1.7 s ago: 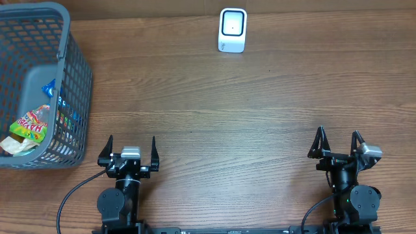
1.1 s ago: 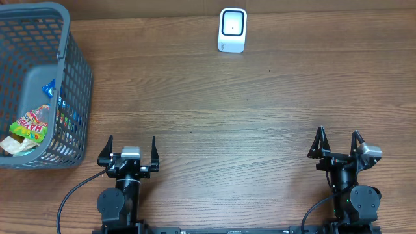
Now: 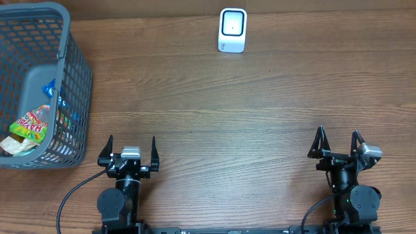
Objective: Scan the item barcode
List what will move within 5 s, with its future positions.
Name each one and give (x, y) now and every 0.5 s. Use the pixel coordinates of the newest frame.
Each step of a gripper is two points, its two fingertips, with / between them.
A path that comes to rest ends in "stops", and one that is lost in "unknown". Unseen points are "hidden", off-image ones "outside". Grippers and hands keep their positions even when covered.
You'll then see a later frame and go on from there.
robot's left gripper: (114, 136)/(150, 137) (114, 136)/(150, 137) (114, 136)/(150, 137) (114, 136)/(150, 137) (114, 136)/(150, 137) (117, 135)/(153, 137) (105, 106)/(146, 112) (84, 30)/(130, 38) (65, 2)/(112, 3) outside/(22, 38) (27, 99)/(53, 78)
robot's right gripper: (318, 128)/(352, 131) (318, 128)/(352, 131) (318, 128)/(352, 131) (318, 128)/(352, 131) (318, 128)/(352, 131) (313, 129)/(346, 129) (319, 125)/(357, 121) (311, 100)/(350, 93) (291, 95)/(324, 88) (289, 103)/(321, 97) (289, 105)/(320, 99)

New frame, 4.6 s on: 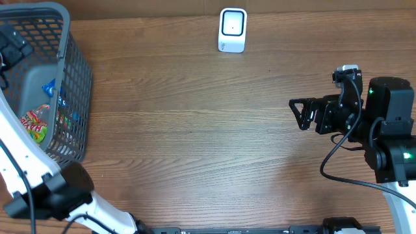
green Haribo candy bag: (38, 124) (38, 124) (37, 121) (35, 118) (31, 109) (24, 91) (23, 80) (122, 66) (148, 104) (156, 121) (161, 125)
blue Oreo pack: (61, 101) (61, 101) (60, 98) (58, 96) (48, 86) (30, 67) (24, 47) (129, 35) (166, 82) (190, 114) (201, 124)
cream and brown snack pouch: (34, 140) (34, 140) (33, 137) (31, 133) (31, 130) stops
robot's left gripper: outside/(23, 46) (32, 100)/(57, 80) (49, 101)/(70, 85) (66, 99)/(67, 99) (44, 78)/(44, 78) (14, 55)/(14, 55) (12, 41)/(12, 41) (130, 21)/(130, 21) (167, 86)/(167, 86) (170, 82)/(189, 81) (34, 43)/(60, 25)

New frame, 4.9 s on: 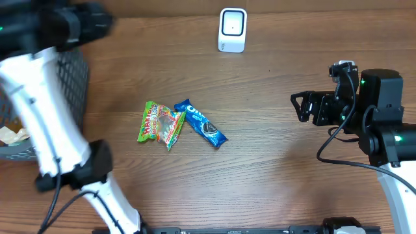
cream and brown snack pouch: (31, 130) (31, 130) (31, 131) (33, 129) (37, 123) (37, 120) (36, 118) (36, 116) (33, 110) (16, 78) (93, 46)
robot's left gripper: (78, 33)/(103, 22) outside/(25, 75) (20, 140)/(43, 113) (43, 153)/(61, 133) (52, 140)/(52, 140) (13, 102)/(13, 102) (13, 120)/(34, 95) (43, 134)/(60, 115) (47, 121)/(48, 121) outside (87, 29)/(88, 29)
robot's right gripper: (291, 99)/(319, 97) (291, 105)/(319, 103) stops

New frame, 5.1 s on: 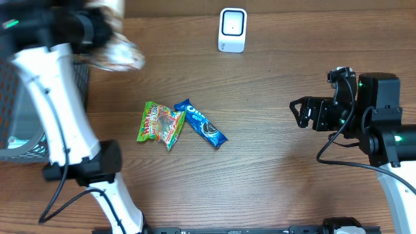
cream and brown snack pouch: (114, 40) (140, 75) (166, 110) (192, 144) stops
light teal packet: (27, 142) (27, 142) (27, 142) (27, 142) (27, 142) (27, 142) (27, 142) (27, 142) hidden hidden (57, 42)
robot's left gripper: (119, 38)/(120, 38) (190, 107)/(191, 107) (177, 120)/(194, 122) (144, 58)/(168, 57) outside (1, 122)/(15, 103) (10, 142)/(23, 123) (31, 158)/(42, 140) (39, 150)/(39, 149) (28, 103)/(28, 102) (44, 55)/(45, 54)
robot's right gripper: (290, 107)/(319, 105) (290, 104)/(319, 102) (290, 104)/(320, 102) (290, 105)/(319, 104) (290, 106)/(319, 104) (289, 106)/(319, 104) (289, 106)/(319, 104) (289, 106)/(318, 105) (287, 107)/(316, 106) (287, 106)/(316, 105) (285, 97)/(313, 94)

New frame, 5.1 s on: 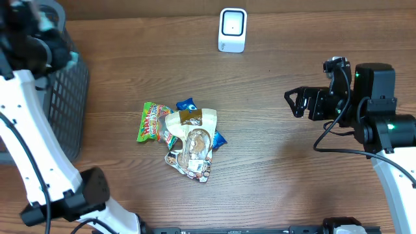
light teal packet: (57, 42) (160, 84) (184, 129) (186, 130) (185, 129) (185, 129) (185, 129) (188, 128) (193, 126) (225, 120) (236, 120)
robot's left gripper: (64, 57)/(65, 56) (169, 107)/(170, 107) (177, 138)/(191, 140) (181, 115)/(204, 118) (127, 68)/(155, 63) (127, 68)/(154, 61) (128, 67)/(154, 60) (128, 67)/(154, 60) (128, 65)/(154, 59) (129, 63)/(154, 57) (128, 60)/(154, 53)
robot's right gripper: (285, 96)/(313, 93) (284, 91)/(314, 88) (284, 91)/(314, 88) (283, 91)/(312, 88) (239, 89)/(258, 93) (199, 121)/(217, 124) (186, 127)/(201, 128) (185, 137)/(192, 138) (192, 137)/(194, 137) (234, 126)/(236, 126) (237, 131)/(252, 124)

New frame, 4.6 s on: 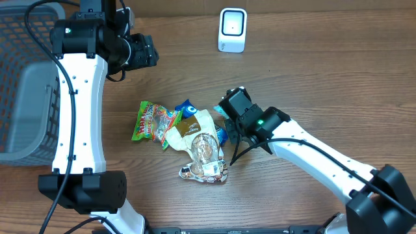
light teal packet: (231, 119) (238, 120) (244, 121) (245, 121) (244, 120) (244, 105) (242, 85) (243, 79) (244, 78) (231, 89) (238, 96)
robot's left gripper: (129, 63)/(154, 57) (128, 59)/(154, 53) (128, 56)/(154, 49) (128, 55)/(154, 49) (128, 55)/(154, 49) (126, 55)/(154, 48) stops
robot's right gripper: (239, 125)/(240, 124) (234, 131)/(252, 123) (248, 121)/(270, 121) (243, 128)/(259, 123) (247, 129)/(252, 127) (252, 124)/(255, 123) (247, 92)/(250, 90) (259, 92)/(262, 89) (252, 93)/(255, 90) (237, 96)/(240, 94) (242, 111)/(245, 110)

